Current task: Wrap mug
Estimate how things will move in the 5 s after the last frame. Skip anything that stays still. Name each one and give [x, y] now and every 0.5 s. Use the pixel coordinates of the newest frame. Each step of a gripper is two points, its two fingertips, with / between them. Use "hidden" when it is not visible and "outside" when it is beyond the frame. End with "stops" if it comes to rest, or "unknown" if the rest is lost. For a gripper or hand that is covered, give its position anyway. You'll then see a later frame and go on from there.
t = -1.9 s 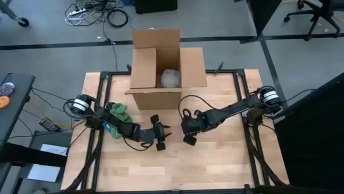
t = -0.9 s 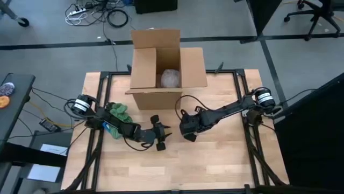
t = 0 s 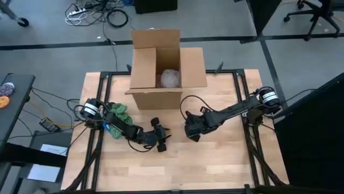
bubble-wrapped orange mug: hidden hidden hidden [193, 125] hidden hidden [193, 124] [193, 125] [190, 129] [188, 133] [185, 138]
left gripper: [170, 129]/[172, 135] [170, 125]/[172, 131] [170, 122]/[173, 128] [170, 122]/[173, 128] [170, 122]/[173, 128] [170, 123]/[173, 128] [170, 123]/[173, 128] stops
right gripper: [192, 129]/[192, 125] [190, 129]/[189, 125] [189, 128]/[189, 124] [195, 124]/[194, 120] [190, 124]/[189, 120] [191, 126]/[190, 121] [200, 120]/[200, 116] [198, 119]/[196, 115] [194, 122]/[193, 118] [191, 125]/[190, 122] [188, 128]/[188, 126]

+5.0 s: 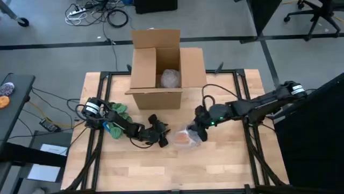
bubble-wrapped orange mug: [185, 138] [188, 124] [170, 70] [169, 76] [167, 82] [166, 88] [167, 89] [168, 89] [167, 89] [160, 89] [152, 88]
cardboard box: [162, 72] [162, 72] [162, 72] [165, 74] [168, 76] [171, 79] [171, 79] [171, 79] [171, 79] [165, 78] [157, 76]
grey bubble-wrapped bundle: [170, 79] [170, 79] hidden hidden hidden [176, 92] [179, 91] [181, 91] [181, 91] [174, 90] [167, 89]
left gripper: [168, 124]/[171, 129] [168, 124]/[170, 129] [168, 123]/[171, 129] [169, 122]/[172, 127] [169, 120]/[172, 125] [170, 119]/[173, 123] [171, 119]/[174, 124] [173, 119]/[176, 124] [160, 120]/[162, 126] [151, 117]/[153, 124] [144, 113]/[146, 121]
right gripper: [188, 128]/[188, 126] [196, 117]/[195, 115] [184, 72]/[184, 70] [178, 78]/[179, 75] [173, 84]/[173, 80] [167, 89]/[167, 85] [186, 89]/[187, 83] [204, 89]/[208, 81] [211, 102]/[212, 94] [209, 107]/[208, 98] [206, 108]/[204, 100]

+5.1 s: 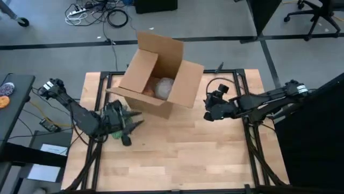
cardboard box: [156, 76] [154, 75] [151, 75] [150, 74] [152, 76] [152, 82] [154, 81] [160, 79] [170, 77] [173, 77] [173, 77]
left gripper: [142, 113]/[145, 120] [133, 93]/[138, 98] [141, 86]/[146, 91] [142, 79]/[147, 83] [146, 83]/[151, 86] [148, 83]/[152, 86] [152, 82]/[156, 86] [160, 83]/[163, 88] [164, 84]/[167, 89] [150, 93]/[151, 99] [142, 105]/[143, 110]
right gripper: [206, 109]/[203, 100] [186, 85]/[188, 80] [168, 76]/[170, 73] [166, 73]/[167, 71] [177, 65]/[178, 62] [174, 57]/[174, 56] [178, 66]/[178, 65] [189, 78]/[189, 77] [209, 102]/[209, 101] [212, 122]/[212, 121] [208, 127]/[208, 126]

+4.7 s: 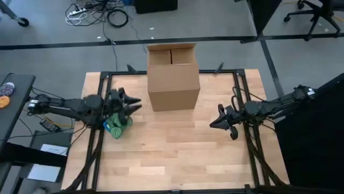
left gripper: [141, 100]/[142, 106] [142, 108]/[143, 113] [142, 107]/[142, 110] [140, 106]/[140, 107] [135, 104]/[135, 105] [134, 106]/[134, 107] [134, 102]/[134, 104] stops
right gripper: [210, 126]/[210, 125] [207, 128]/[207, 127] [208, 124]/[208, 122] [208, 120]/[208, 119] [210, 121]/[210, 120] stops

